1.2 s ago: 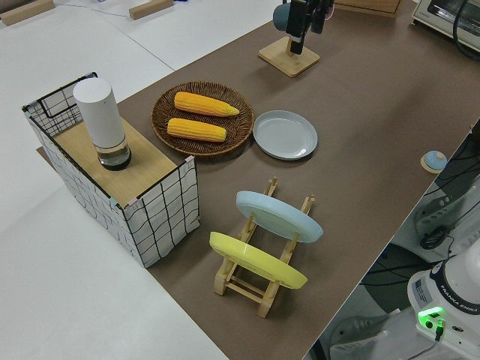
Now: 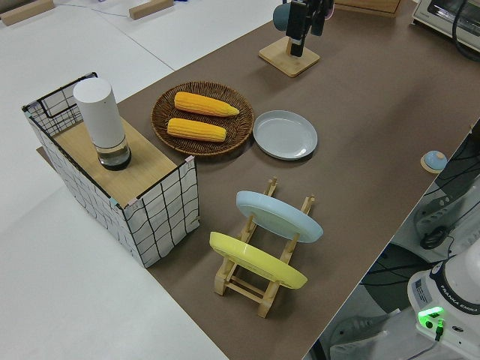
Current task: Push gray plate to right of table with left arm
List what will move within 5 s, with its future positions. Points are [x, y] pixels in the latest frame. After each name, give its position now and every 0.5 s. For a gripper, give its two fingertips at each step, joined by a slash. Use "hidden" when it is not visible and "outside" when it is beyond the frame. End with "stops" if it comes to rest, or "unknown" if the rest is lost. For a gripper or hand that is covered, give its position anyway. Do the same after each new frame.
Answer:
gray plate: [285, 135] [285, 135] [285, 135] [285, 135] [285, 135] [285, 135] [284, 135] [286, 130] [290, 125] [309, 115] [330, 104]
black robot gripper: [296, 56]/[317, 34] [274, 95]/[293, 73] [255, 132]/[273, 108] [257, 145]/[274, 122] [258, 158]/[275, 136] [260, 163]/[274, 145] [266, 156]/[270, 151] [272, 151]/[273, 147] [277, 146]/[278, 142] [299, 136]/[301, 132] [325, 124]/[327, 120]

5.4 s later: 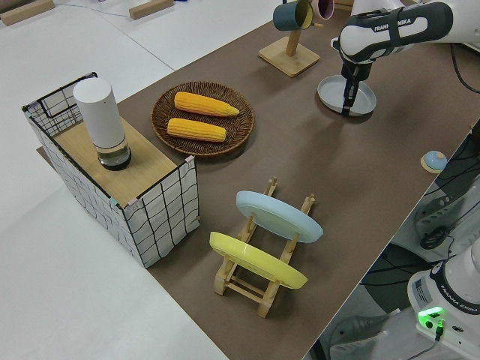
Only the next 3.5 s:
gray plate: [347, 95] [370, 90] [394, 85] [403, 83] stops
black robot gripper: [345, 115]/[347, 111] [370, 109]/[372, 105] [395, 103]/[397, 100] [404, 99]/[406, 96] [401, 97]/[404, 93] [379, 77]/[388, 66] [357, 59]/[372, 42] [337, 60]/[357, 40]

